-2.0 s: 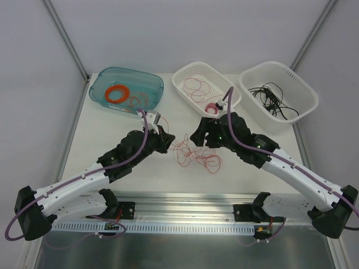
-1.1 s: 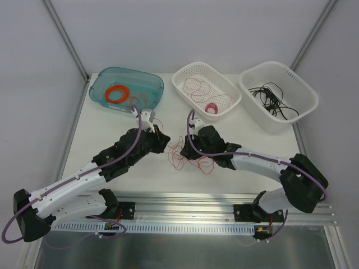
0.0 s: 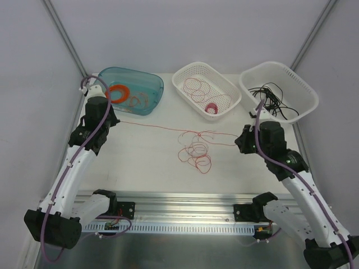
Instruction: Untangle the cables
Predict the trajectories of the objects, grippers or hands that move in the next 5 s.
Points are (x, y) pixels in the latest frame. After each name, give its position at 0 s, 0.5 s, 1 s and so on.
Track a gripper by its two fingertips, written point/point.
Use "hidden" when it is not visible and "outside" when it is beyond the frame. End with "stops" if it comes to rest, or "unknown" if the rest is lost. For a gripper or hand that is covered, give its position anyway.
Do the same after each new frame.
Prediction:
thin orange cable: (173, 132) (183, 117) (169, 139) (163, 147) (163, 147) (163, 147) (163, 147) (163, 147) (163, 147) (163, 147) (143, 134)
thin pink cable: (205, 140) (233, 127) (203, 150) (195, 156) (195, 156) (195, 156) (195, 156) (195, 156) (195, 156) (195, 156) (210, 145)
robot's left gripper: (111, 114)/(111, 114) (103, 101)/(103, 100) (117, 123)/(117, 123) (120, 129)/(121, 129) (121, 130)/(121, 130) (120, 130)/(121, 129) (120, 130)/(121, 129) (120, 129)/(120, 129) (120, 129)/(121, 129) (119, 130)/(120, 129) (98, 118)/(98, 118)
robot's right gripper: (237, 140)/(237, 140) (251, 128)/(251, 128) (232, 152)/(241, 154) (204, 158)/(212, 157) (188, 159)/(194, 157) (183, 156)/(187, 155) (186, 155)/(190, 154) (188, 155)/(193, 153) (188, 151)/(193, 149) (189, 155)/(191, 154) (224, 134)/(224, 134)

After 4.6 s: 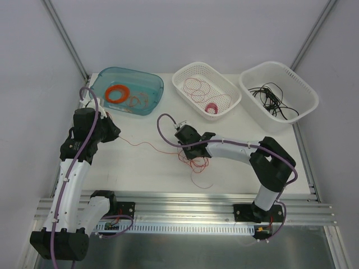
thin orange cable: (163, 147) (138, 130) (119, 126) (135, 140) (149, 145) (147, 143) (146, 141) (146, 141) (145, 141) (145, 139) (150, 138)
thin pink cable: (195, 156) (213, 142) (224, 135) (220, 144) (216, 151) (215, 154) stops
thin pink cable: (195, 156) (196, 151) (197, 148) stops
robot's left gripper: (119, 129)/(119, 129) (87, 113)/(88, 112) (56, 102)/(57, 102) (98, 125)/(99, 124) (126, 145)/(140, 142) (158, 145)/(167, 145) (169, 143)/(174, 142) (174, 144)/(178, 144) (176, 144)/(176, 144) (174, 131)/(174, 131) (171, 130)/(172, 130)
robot's right gripper: (190, 154)/(191, 154) (237, 130)/(237, 130) (262, 124)/(262, 124) (247, 132)/(247, 132) (221, 151)/(233, 151) (213, 149)/(228, 148) (208, 153)/(223, 151) (206, 155)/(221, 153) (201, 156)/(216, 154) (187, 151)/(198, 149) (185, 146)/(195, 144)

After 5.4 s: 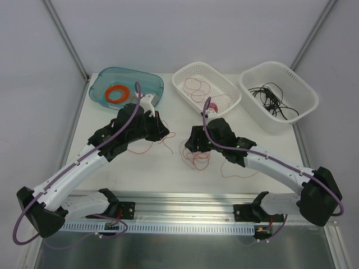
thin orange cable: (152, 138) (155, 140) (156, 141) (157, 141) (156, 142) (154, 141) (149, 140) (142, 140) stops
robot's left gripper: (169, 131)/(169, 131) (172, 135)/(173, 135) (175, 139)/(175, 139) (176, 140)/(176, 140) (176, 140)/(176, 140) (164, 135)/(164, 135) (157, 137)/(157, 137) (152, 141)/(153, 141) (136, 138)/(137, 138) (132, 148)/(135, 146) (131, 152)/(137, 146)
robot's right gripper: (185, 145)/(195, 143) (180, 145)/(188, 139) (179, 148)/(185, 138) (176, 153)/(181, 144) (175, 146)/(175, 145) (182, 145)/(182, 145) (195, 144)/(195, 144) (191, 141)/(203, 141) (192, 148)/(209, 146) (194, 153)/(211, 150) (196, 154)/(212, 151)

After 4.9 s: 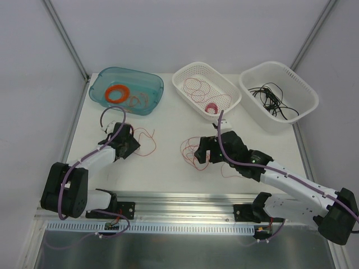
thin orange cable: (139, 141) (139, 141) (142, 140) (144, 137) (135, 132) (126, 86) (137, 77) (140, 88) (142, 98) stops
robot's left gripper: (131, 151)/(137, 146) (126, 153)/(132, 149) (128, 143)/(134, 141) (132, 142)/(132, 142) (126, 134)/(126, 134) (112, 73)/(113, 73) (124, 62)/(124, 62) (131, 80)/(132, 80) (121, 89)/(138, 87) (112, 121)/(133, 119) (117, 143)/(136, 142)
robot's right gripper: (195, 154)/(211, 150) (198, 157)/(214, 154) (199, 156)/(215, 152) (200, 156)/(216, 152) (205, 157)/(224, 153) (207, 157)/(226, 154) (210, 159)/(229, 155) (212, 160)/(231, 156) (216, 157)/(236, 154) (222, 153)/(240, 154) (221, 157)/(229, 158)

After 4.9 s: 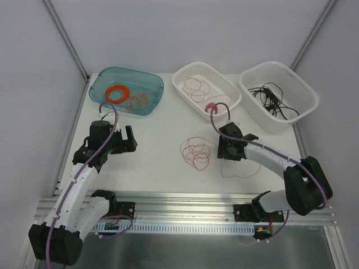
thin pink cable: (219, 159) (224, 149) (224, 117) (235, 110) (232, 135) (231, 151) (233, 153) (233, 153) (233, 153) (233, 147) (234, 136)
robot's right gripper: (220, 156)/(230, 158) (227, 154)/(227, 154) (249, 87)/(249, 87) (243, 98)/(243, 98) (250, 144)/(250, 144) (238, 157)/(244, 158) (230, 151)/(244, 154) (228, 148)/(245, 155) (228, 150)/(245, 158) (236, 153)/(237, 154) (242, 147)/(242, 147)

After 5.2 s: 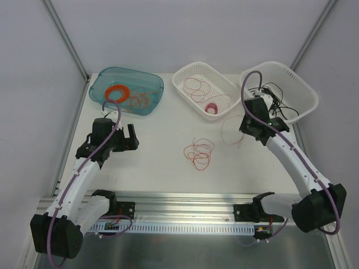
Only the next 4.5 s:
thin pink cable: (234, 131) (227, 82) (202, 79) (199, 89) stops
thin pink cable: (202, 148) (202, 148) (202, 148) (202, 148) (202, 148) (202, 148) (202, 148) (196, 141) (196, 118) (212, 110)
robot's right gripper: (246, 128)/(246, 128) (244, 67)/(244, 67) (215, 67)/(215, 67) (205, 75)/(218, 75) (210, 107)/(224, 105) (196, 143)/(206, 136) (198, 146)/(201, 143) (193, 135)/(193, 135) (201, 97)/(201, 97) (224, 95)/(224, 95)

